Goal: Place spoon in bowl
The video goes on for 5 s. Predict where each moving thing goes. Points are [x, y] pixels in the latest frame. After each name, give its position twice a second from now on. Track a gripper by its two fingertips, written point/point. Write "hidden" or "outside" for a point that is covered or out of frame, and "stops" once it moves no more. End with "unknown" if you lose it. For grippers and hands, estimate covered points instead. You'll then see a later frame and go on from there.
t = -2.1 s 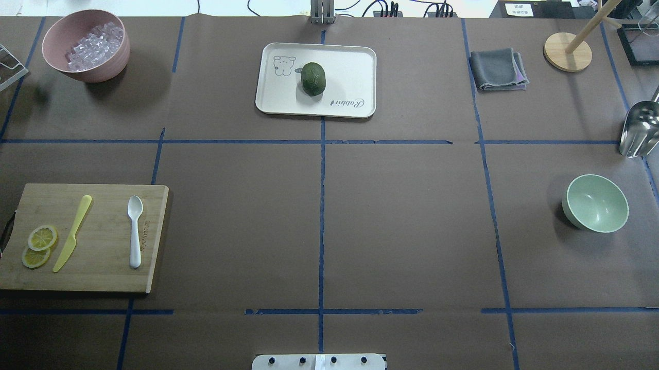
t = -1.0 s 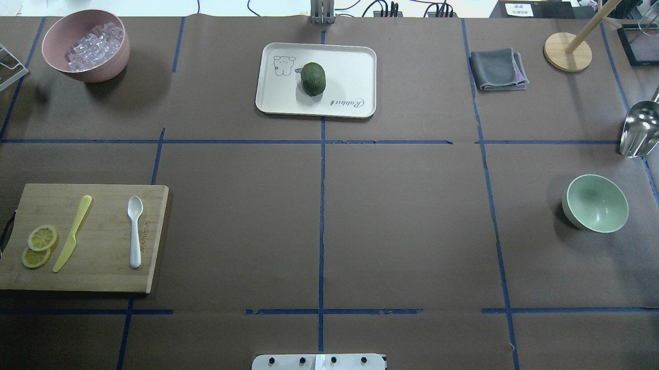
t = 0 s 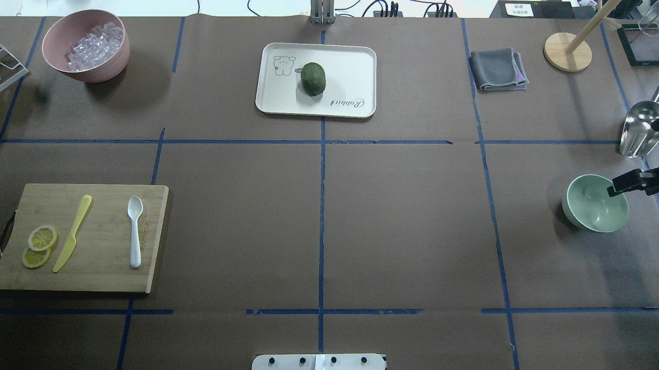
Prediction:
green bowl: [596, 203] [595, 203] [564, 184] [499, 161] [396, 171] [337, 184] [322, 187] [315, 189] stops
robot's right gripper: [609, 196]/[642, 194] [615, 201]/[624, 201] [608, 191]/[610, 191] [529, 163]/[531, 163] [418, 180]/[420, 181] [362, 194]/[364, 194] [343, 198]/[345, 198] [338, 201]/[347, 204] [363, 147]/[399, 157] [483, 105]/[526, 108] [656, 117]/outside

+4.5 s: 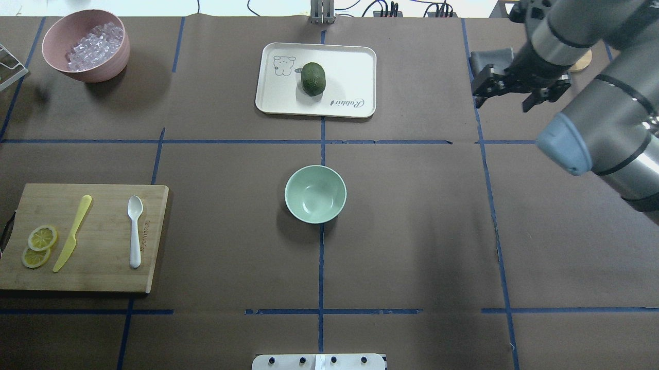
white spoon: [135, 229] [135, 229] [135, 229] [135, 230] [135, 230] [136, 231] [138, 233] [139, 234] [139, 234] [161, 225] [198, 209]
robot's left gripper: outside outside [16, 152]/[58, 155] [76, 192]/[120, 188] [111, 223]/[152, 218] [126, 229]/[151, 226] [132, 232]/[148, 230] [139, 231]/[144, 230] [138, 231]/[144, 230] [146, 224]/[152, 223] [206, 199]/[212, 199]
robot's right gripper: [480, 106]/[523, 109] [653, 116]/outside outside outside outside outside outside outside stops

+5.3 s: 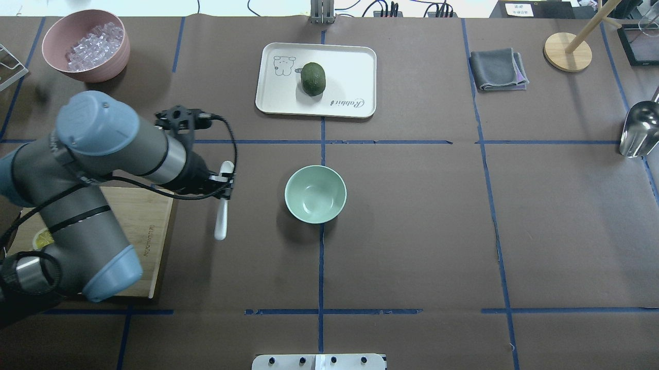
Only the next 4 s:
white spoon: [223, 199] [298, 193] [312, 191] [311, 208] stops
robot's left gripper: [252, 192]/[257, 192] [302, 189]/[308, 190] [312, 186]/[318, 187] [301, 185]/[327, 189] [274, 179]/[311, 188] [166, 127]/[204, 142] [12, 93]/[51, 106] outside outside

